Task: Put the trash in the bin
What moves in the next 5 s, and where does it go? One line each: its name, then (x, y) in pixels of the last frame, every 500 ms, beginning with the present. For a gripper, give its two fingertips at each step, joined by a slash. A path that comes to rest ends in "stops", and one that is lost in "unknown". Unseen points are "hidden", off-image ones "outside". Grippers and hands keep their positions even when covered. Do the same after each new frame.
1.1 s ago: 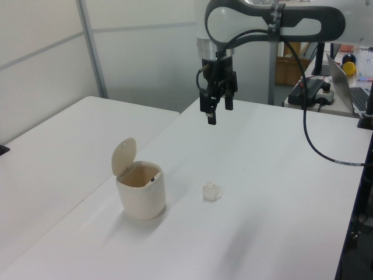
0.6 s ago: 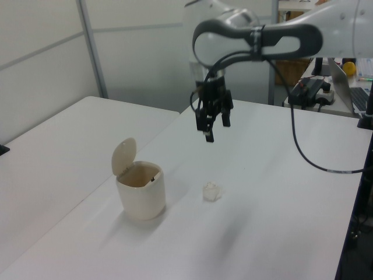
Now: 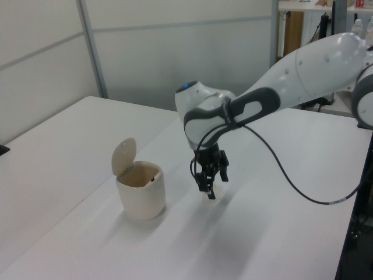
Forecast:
crumpled white paper ball: (212, 192) (212, 192) (207, 183) (191, 164) (154, 174) hidden hidden hidden hidden hidden hidden
gripper: (226, 181)/(213, 198) (223, 184)/(211, 199) (216, 188)/(207, 199) (195, 161)/(188, 168) (158, 157)/(150, 166) (154, 148)/(140, 164) (198, 121)/(183, 135) (226, 100)/(213, 114) (228, 104)/(215, 119) stops

